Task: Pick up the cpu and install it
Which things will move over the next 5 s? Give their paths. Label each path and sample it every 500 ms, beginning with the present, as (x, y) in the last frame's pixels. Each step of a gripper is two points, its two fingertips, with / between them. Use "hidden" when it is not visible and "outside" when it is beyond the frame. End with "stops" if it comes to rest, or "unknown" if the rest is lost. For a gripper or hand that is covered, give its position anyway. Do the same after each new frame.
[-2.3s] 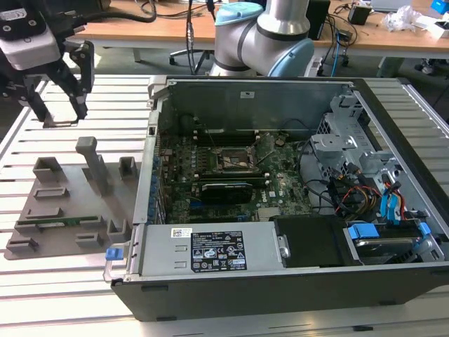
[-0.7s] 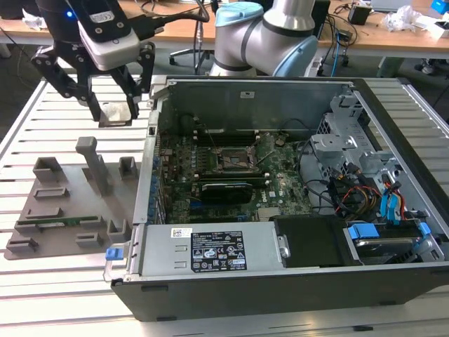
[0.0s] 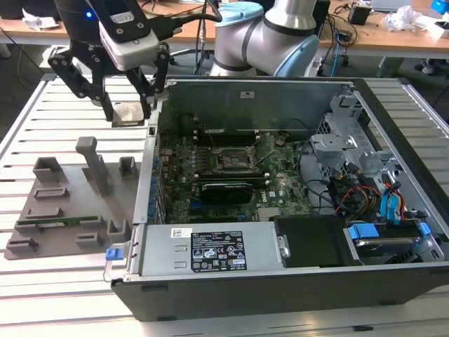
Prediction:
square silver CPU: (128, 114) (136, 114) (145, 114) (154, 114) (161, 114) (170, 114) (177, 114) (184, 114) (190, 113) (195, 112) (199, 112)
gripper: (145, 118)/(114, 120) (156, 118)/(125, 120) (164, 118)/(133, 120) (171, 118)/(141, 120) (178, 118)/(147, 120) (186, 118)/(156, 120) (193, 118)/(164, 120) (200, 118)/(171, 120) (205, 117)/(176, 119) (210, 116)/(181, 118) (214, 115)/(185, 118)

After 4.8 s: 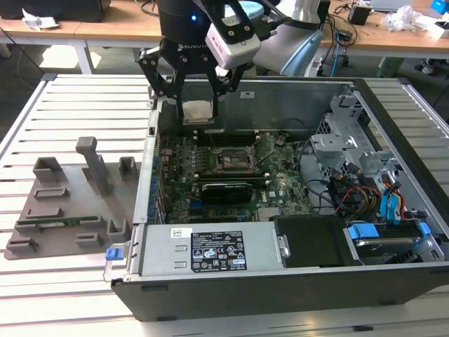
square silver CPU: (198, 112) (201, 112) (204, 112) (207, 112) (210, 112) (213, 113) (216, 114) (219, 115) (221, 116) stops
gripper: (212, 115)/(184, 118) (216, 115)/(187, 117) (218, 115)/(189, 117) (221, 115)/(193, 117) (224, 115)/(196, 117) (228, 115)/(201, 117) (231, 116)/(204, 118) (232, 117)/(205, 119) (233, 119)/(207, 120) stops

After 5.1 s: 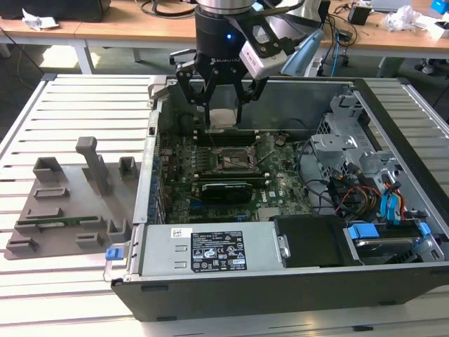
square silver CPU: (222, 119) (224, 120) (224, 121) (224, 122) (224, 123) (225, 125) (225, 127) (225, 129) (225, 132) (225, 134) (225, 136)
gripper: (235, 121)/(209, 123) (236, 123)/(210, 125) (236, 124)/(210, 126) (236, 126)/(211, 128) (237, 127)/(211, 129) (237, 128)/(212, 130) (237, 129)/(212, 131) (238, 132)/(212, 134) (237, 135)/(212, 137) (237, 137)/(212, 139) (237, 139)/(213, 141)

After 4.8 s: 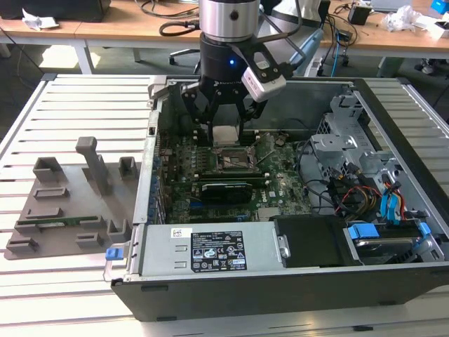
square silver CPU: (225, 136) (225, 137) (225, 139) (225, 141) (225, 143) (225, 145) (225, 147) (226, 148) (227, 148) (228, 146) (229, 144)
gripper: (237, 138)/(212, 140) (237, 140)/(213, 142) (237, 142)/(213, 144) (237, 144)/(213, 146) (237, 145)/(213, 147) (237, 147)/(213, 149) (237, 150)/(213, 152) (237, 152)/(213, 154) (238, 150)/(215, 152) (239, 148)/(216, 150) (240, 146)/(217, 148)

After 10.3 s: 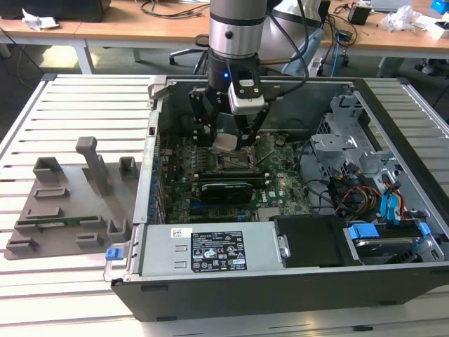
gripper: (237, 148)/(215, 143) (237, 148)/(215, 142) (236, 149)/(214, 142) (235, 149)/(214, 141) (234, 149)/(214, 141) (233, 150)/(214, 140) (231, 150)/(214, 139) (230, 150)/(214, 138) stops

